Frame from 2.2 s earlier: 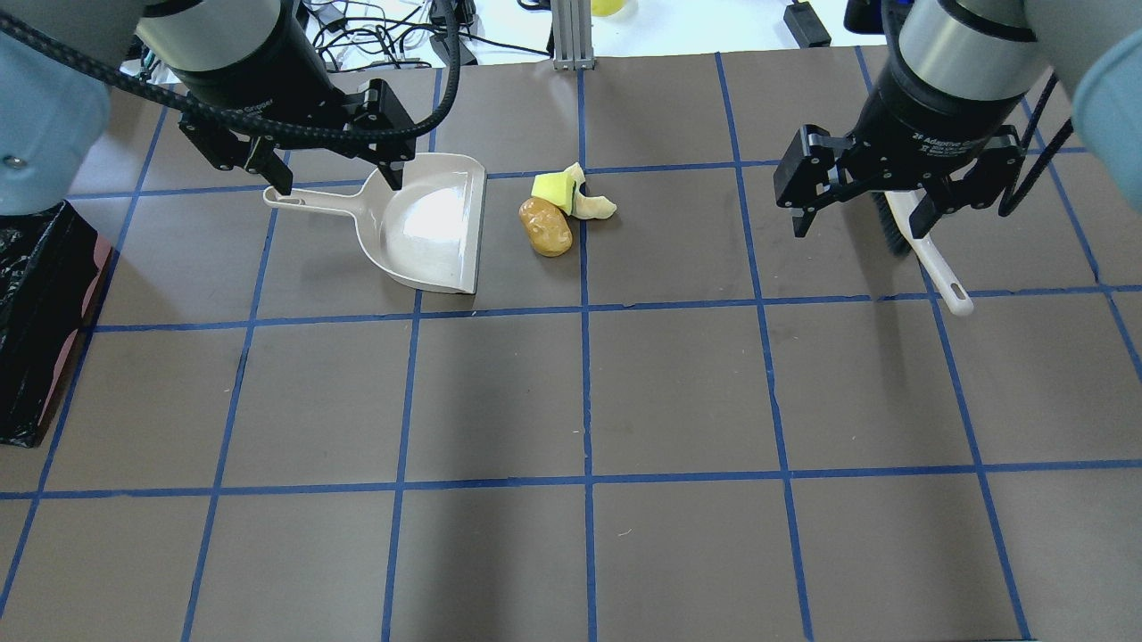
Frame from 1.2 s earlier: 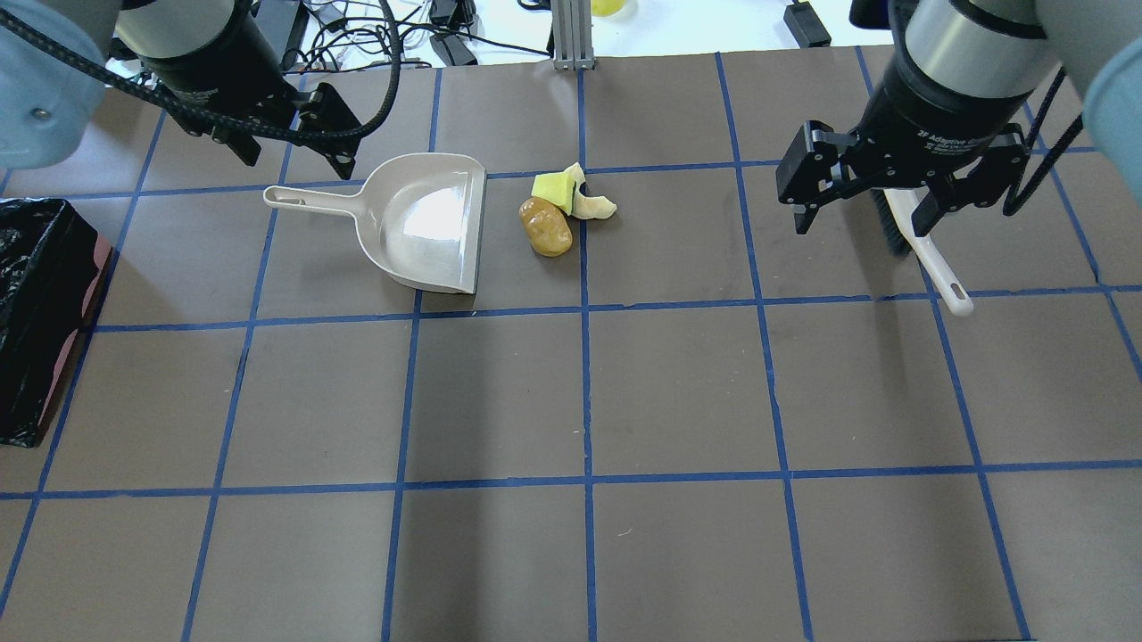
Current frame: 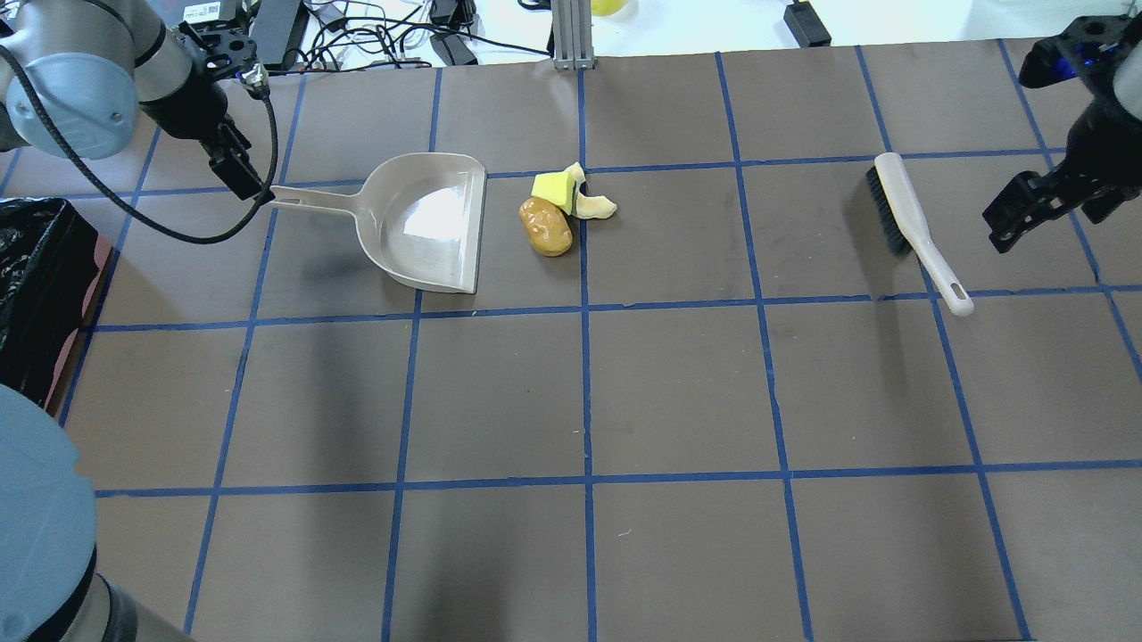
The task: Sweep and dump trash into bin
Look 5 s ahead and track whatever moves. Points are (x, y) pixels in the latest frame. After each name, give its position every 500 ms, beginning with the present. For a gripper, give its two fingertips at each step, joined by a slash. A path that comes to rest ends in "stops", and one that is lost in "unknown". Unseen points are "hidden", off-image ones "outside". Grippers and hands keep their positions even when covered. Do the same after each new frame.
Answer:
beige dustpan: (407, 218) (407, 218) (407, 218) (408, 212) (409, 204) (416, 205) (424, 207) stops
white hand brush with black bristles: (914, 226) (914, 226) (914, 226) (914, 226) (914, 226) (914, 226) (914, 226) (914, 225) (906, 215) (863, 210) (766, 220)
robot's left gripper: (248, 156)/(269, 203) (285, 149)/(288, 202) (306, 164)/(307, 210) (316, 182)/(316, 225) (320, 204)/(320, 222) (327, 202)/(327, 219) (340, 201)/(339, 218) stops
robot's right gripper: (998, 245)/(1085, 219) (974, 274)/(1046, 258) (957, 287)/(1025, 276) (942, 294)/(1007, 284) (930, 299)/(993, 291) (928, 299)/(979, 293) (928, 296)/(970, 293) (926, 292)/(950, 291) (937, 279)/(955, 277) (879, 273)/(898, 272) (763, 281)/(783, 283)

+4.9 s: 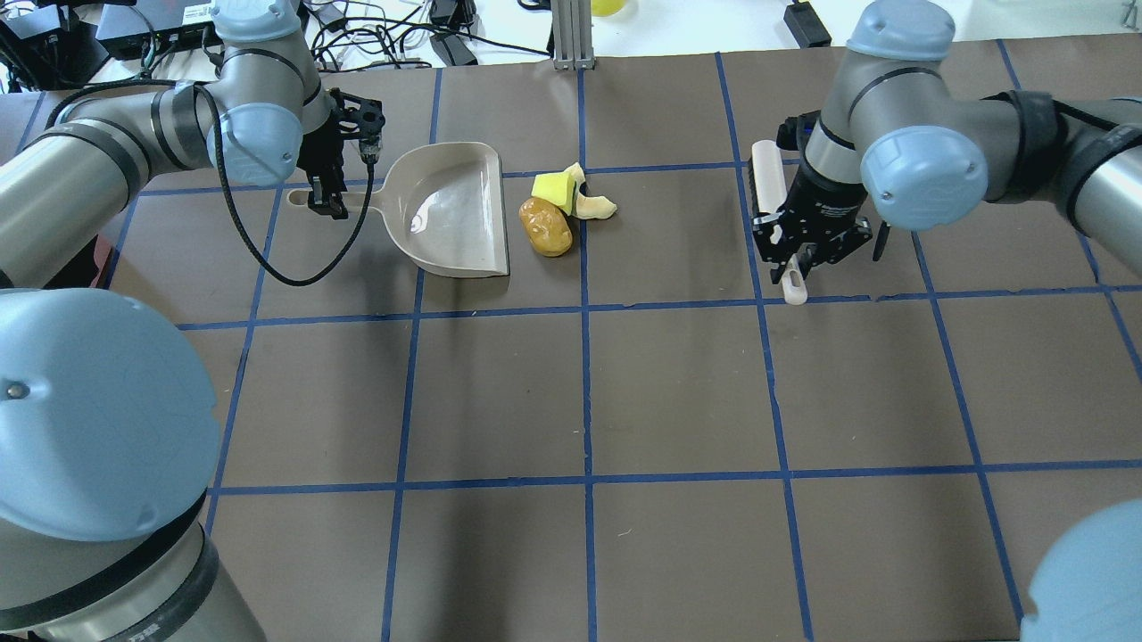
white hand brush with black bristles: (776, 218) (700, 239) (650, 240) (605, 235) (560, 235) (516, 238) (472, 244) (431, 248) (439, 229) (489, 207) (543, 194)
brown potato-shaped piece: (544, 226) (544, 226) (544, 226) hidden hidden hidden hidden hidden hidden hidden (416, 216)
yellow sponge piece: (559, 187) (559, 187) (559, 187) (547, 187) (525, 186) (510, 185) hidden hidden hidden hidden (441, 182)
pale curved food scrap: (591, 205) (591, 205) (591, 205) hidden hidden hidden hidden hidden hidden hidden (491, 185)
robot's right gripper: (776, 279)/(795, 280) (687, 302)/(707, 305) (639, 305)/(658, 307) (605, 300)/(623, 303) (563, 299)/(581, 304) (485, 290)/(503, 297) (428, 294)/(445, 303) (376, 295)/(393, 305) (389, 282)/(407, 292) (456, 270)/(474, 278) (546, 258)/(566, 261)

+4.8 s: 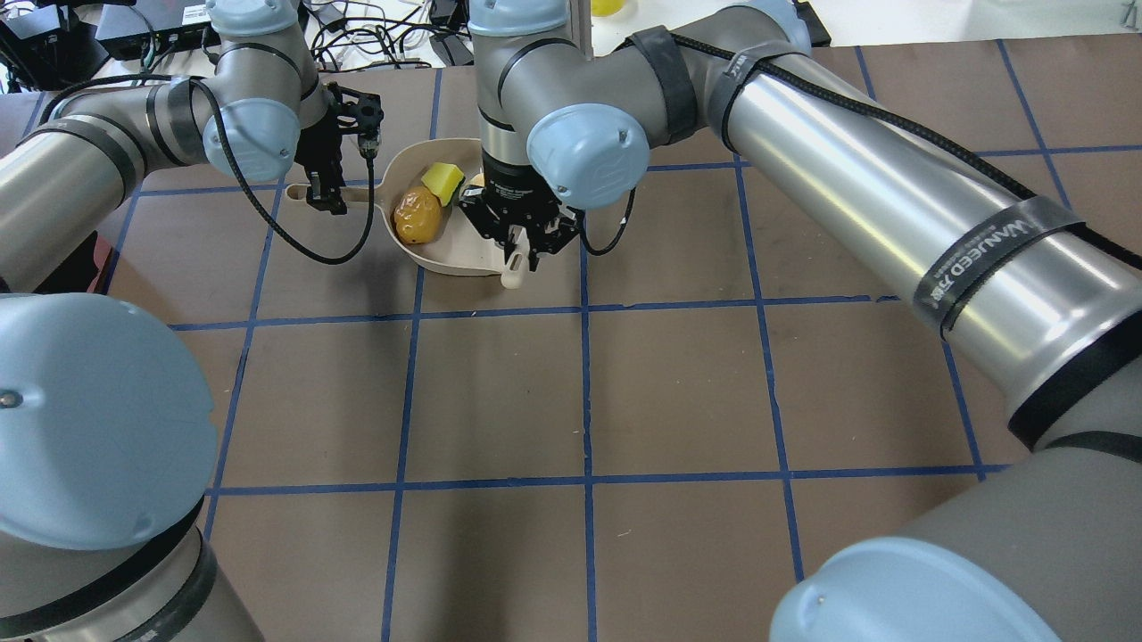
beige dustpan: (428, 205) (428, 205) (428, 205) (428, 205) (428, 205) (428, 205) (415, 201) (360, 186) (305, 170) (277, 162) hidden
white hand brush with black bristles: (525, 194) (562, 193) (549, 197) (519, 202) (488, 207) (488, 196) (556, 169) (693, 168) (830, 167) (905, 174) (912, 191)
brown potato-shaped piece: (416, 216) (416, 216) (416, 216) (415, 216) (414, 216) (413, 216) (401, 215) (345, 203) (289, 192) (260, 185) hidden
yellow sponge piece: (441, 182) (441, 182) (440, 182) (438, 179) (433, 177) (432, 177) (420, 174) (363, 161) (306, 148) (277, 141) hidden
pale curved food scrap: (491, 185) (491, 185) (489, 186) (474, 191) (457, 195) hidden (453, 194) (400, 176) (347, 159) (319, 150) hidden
robot's left gripper: (341, 198)/(341, 216) (341, 197)/(341, 215) (341, 197)/(341, 215) (342, 198)/(341, 216) (341, 197)/(341, 215) (341, 196)/(340, 214) (342, 196)/(341, 214) (347, 193)/(346, 211) (271, 183)/(271, 201) (69, 182)/(67, 201) outside
robot's right gripper: (515, 261)/(534, 266) (561, 260)/(581, 261) (549, 256)/(567, 256) (521, 254)/(538, 255) (475, 265)/(493, 268) (467, 256)/(485, 259) (534, 226)/(552, 228) (691, 198)/(711, 198) (866, 218)/(886, 218) (932, 246)/(951, 245) (931, 259)/(950, 258)

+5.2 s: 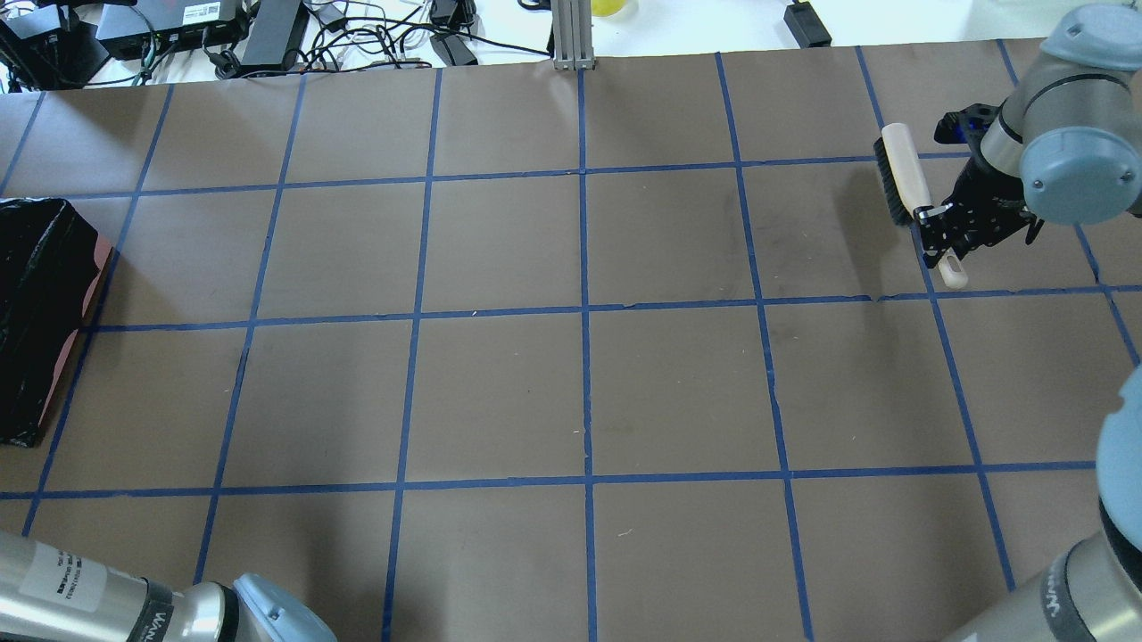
beige dustpan: hidden hidden hidden hidden hidden hidden hidden hidden (81, 145) (264, 149) (374, 179)
robot's left gripper: outside outside outside outside outside outside outside outside outside (175, 143)/(171, 162) (291, 173)/(288, 189)
robot's right gripper: (929, 263)/(948, 262) (925, 272)/(944, 271) (923, 279)/(941, 278) (914, 271)/(965, 269) (933, 242)/(1005, 237) (940, 230)/(1017, 228) (935, 225)/(1016, 232) (926, 214)/(1007, 223) (889, 181)/(976, 183) (834, 178)/(924, 174) (835, 194)/(928, 188)

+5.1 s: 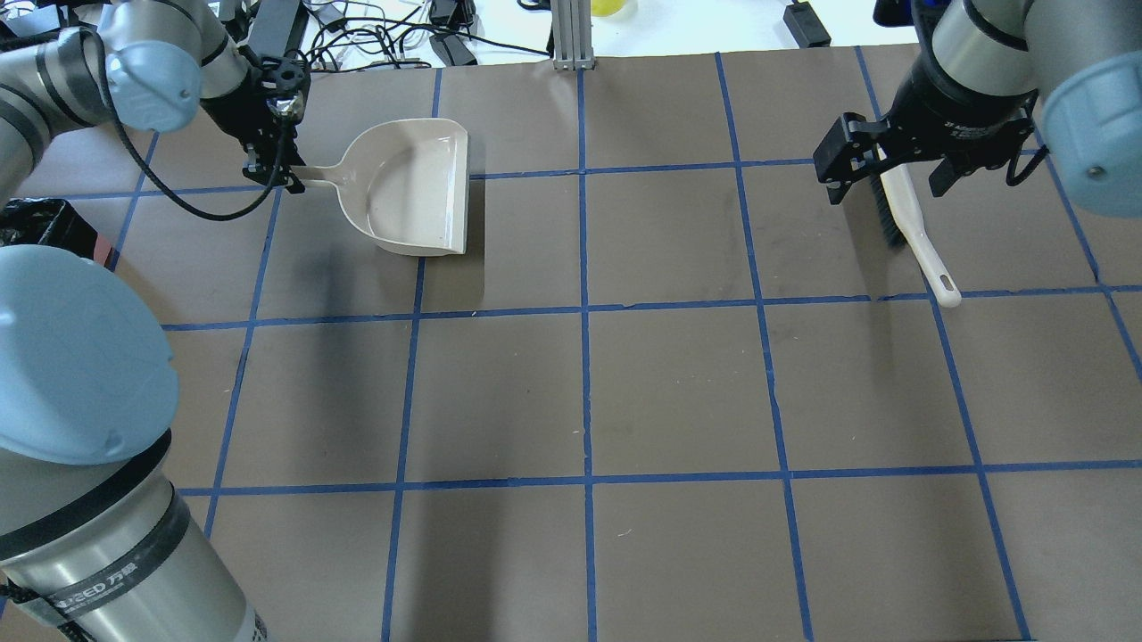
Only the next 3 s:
beige dustpan: (391, 184) (403, 204) (406, 211) stops
robot's left gripper: (301, 177)/(298, 194) (319, 198)/(316, 215) (320, 191)/(314, 223) (314, 151)/(310, 200) (323, 125)/(334, 176) (291, 130)/(334, 174) (271, 191)/(346, 210)
robot's right gripper: (834, 196)/(928, 190) (819, 203)/(912, 196) stops

